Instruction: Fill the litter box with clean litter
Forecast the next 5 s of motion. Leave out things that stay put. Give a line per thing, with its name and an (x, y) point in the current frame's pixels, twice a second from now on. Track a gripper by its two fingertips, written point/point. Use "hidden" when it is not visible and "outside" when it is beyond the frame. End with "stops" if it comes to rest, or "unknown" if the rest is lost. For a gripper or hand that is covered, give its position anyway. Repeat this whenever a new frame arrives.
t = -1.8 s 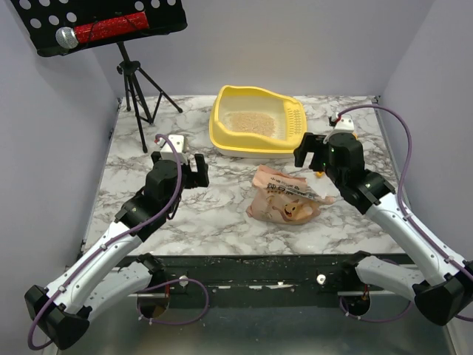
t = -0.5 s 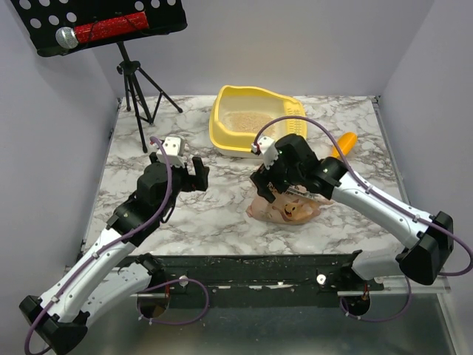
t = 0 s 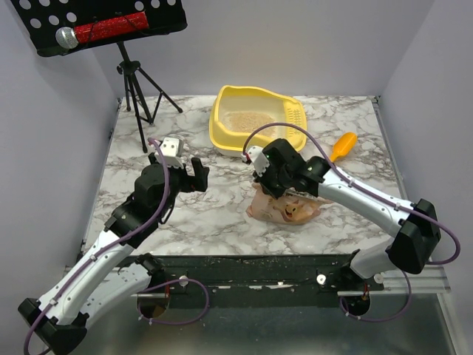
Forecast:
peach cat litter bag: (286, 200) (263, 194) (246, 193) (231, 194) (228, 193) (228, 191) stops
white bag sealing clip: (303, 195) (280, 185) (262, 181) (247, 179) (243, 177) (241, 175) (244, 173) (248, 170) (287, 168) (332, 194) (339, 199)
robot's left gripper: (182, 163)/(208, 167) (173, 159)/(200, 163) (173, 159)/(200, 163) (177, 155)/(203, 160) (176, 157)/(202, 162) (172, 162)/(199, 163) stops
robot's right gripper: (264, 191)/(264, 191) (244, 185)/(244, 185) (210, 173)/(210, 173) (205, 173)/(212, 157) (252, 179)/(260, 156) (251, 186)/(253, 163) (247, 183)/(247, 170) (252, 169)/(252, 169) (302, 163)/(302, 163) (344, 191)/(344, 191) (344, 194)/(353, 204)

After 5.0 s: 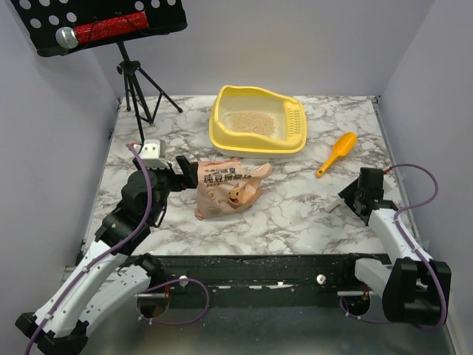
robot's left gripper: (170, 162)/(197, 162) (166, 165)/(189, 156) (184, 177)/(198, 164) (193, 170)/(203, 159) (203, 160)/(203, 160) (203, 157)/(203, 157) (203, 159)/(203, 159) stops
robot's right gripper: (344, 193)/(354, 204) (340, 167)/(352, 178) (322, 169)/(334, 177) (318, 171)/(330, 177) (307, 173)/(317, 177) (274, 150)/(284, 143) (255, 165)/(256, 152) (238, 167)/(237, 154) (235, 166)/(235, 154) (236, 168)/(236, 155) (233, 172)/(230, 163)

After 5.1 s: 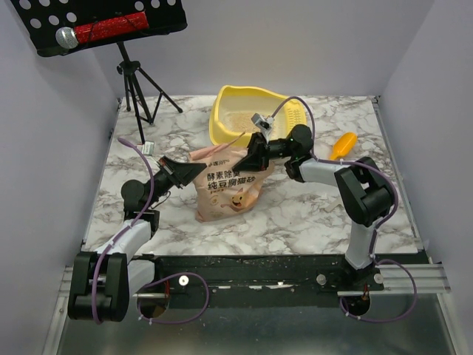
peach cat litter bag: (228, 182) (228, 183) (228, 186) (228, 189) (229, 193) (230, 197) (236, 207) (240, 214) stops
robot's left gripper: (205, 162)/(205, 162) (198, 146)/(208, 149) (204, 146)/(221, 157) (212, 158)/(226, 172) (222, 179)/(222, 179) (220, 186)/(220, 186) (223, 207)/(223, 207) (223, 214)/(223, 214) (222, 214)/(222, 214) (223, 211)/(223, 211) (224, 199)/(224, 199)
robot's right gripper: (232, 169)/(231, 168) (232, 169)/(232, 169) (236, 175)/(236, 175) (238, 180)/(238, 180) (239, 178)/(239, 178) (254, 167)/(261, 154) (268, 171)/(275, 155) (261, 195)/(262, 178) (254, 204)/(254, 202) (249, 217)/(249, 217) (241, 215)/(243, 201)

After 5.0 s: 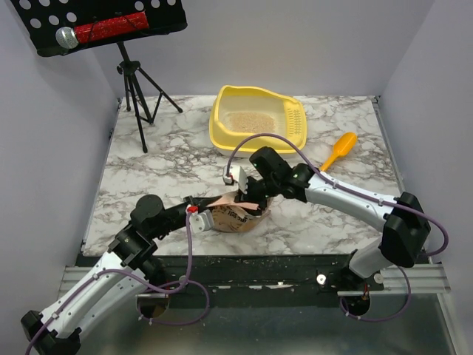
peach cat litter bag: (238, 212) (229, 203) (220, 197) (220, 196) (220, 192) stops
orange plastic scoop: (338, 153) (338, 153) (338, 153) (338, 153) (338, 153) (338, 153) (338, 153) (338, 153) (338, 153) (318, 150) (268, 141)
robot's left gripper: (223, 198)/(223, 198) (215, 177)/(215, 177) (209, 172)/(209, 172) (204, 170)/(207, 175) (193, 162)/(203, 172) (176, 140)/(193, 151) (184, 153)/(198, 160) (184, 153)/(199, 160) (184, 154)/(199, 160) (188, 155)/(203, 164) (192, 142)/(208, 150)
robot's right gripper: (241, 214)/(243, 200) (232, 191)/(240, 177) (226, 185)/(236, 173) (228, 182)/(240, 168) (270, 144)/(292, 137) (321, 150)/(342, 160) (321, 161)/(340, 173) (320, 162)/(336, 170) (324, 167)/(326, 168) (326, 155)/(327, 155) (293, 155)/(295, 153)

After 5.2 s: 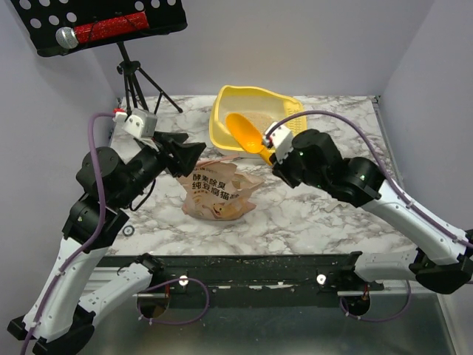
orange plastic scoop: (251, 138) (245, 160) (243, 172) (239, 172) (235, 166) (238, 160) (241, 155) (242, 153) (244, 155) (247, 160) (249, 163)
robot's left gripper: (190, 135)/(206, 143) (208, 147)/(223, 154) (219, 157)/(226, 161) (223, 166)/(223, 166) (204, 152)/(204, 152) (209, 151)/(209, 151) (216, 148)/(216, 148) (220, 146)/(220, 146) (219, 146)/(219, 146) (218, 150)/(225, 152) (222, 152)/(222, 152)
robot's right gripper: (278, 168)/(279, 165) (277, 182)/(279, 178) (275, 190)/(277, 186) (273, 198)/(283, 177) (275, 136)/(299, 125) (276, 133)/(288, 131) (272, 145)/(277, 141) (272, 150)/(274, 145) (273, 149)/(274, 145) (276, 156)/(275, 154) (277, 158)/(277, 156)

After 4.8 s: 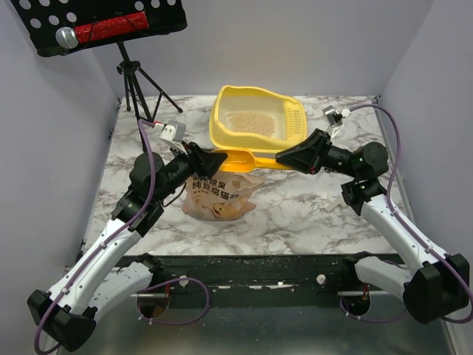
orange plastic scoop: (248, 162) (251, 164) (248, 160) (245, 156) (245, 156) (245, 155) (245, 155) (247, 153) (253, 143) (274, 155) (282, 168)
robot's left gripper: (217, 150)/(225, 152) (223, 155)/(223, 155) (216, 156)/(216, 156) (213, 154)/(213, 154) (213, 154)/(213, 154) (215, 152)/(215, 152) (215, 153)/(215, 153) (214, 153)/(214, 153) (199, 142)/(214, 151) (203, 145)/(221, 162) (204, 153)/(218, 173)
robot's right gripper: (276, 158)/(276, 156) (279, 160)/(278, 157) (277, 169)/(273, 162) (276, 165)/(271, 158) (274, 158)/(270, 151) (272, 155)/(270, 152) (271, 154)/(269, 149) (270, 154)/(269, 151) (278, 148)/(278, 145) (294, 156)/(297, 154) (302, 172)/(306, 170)

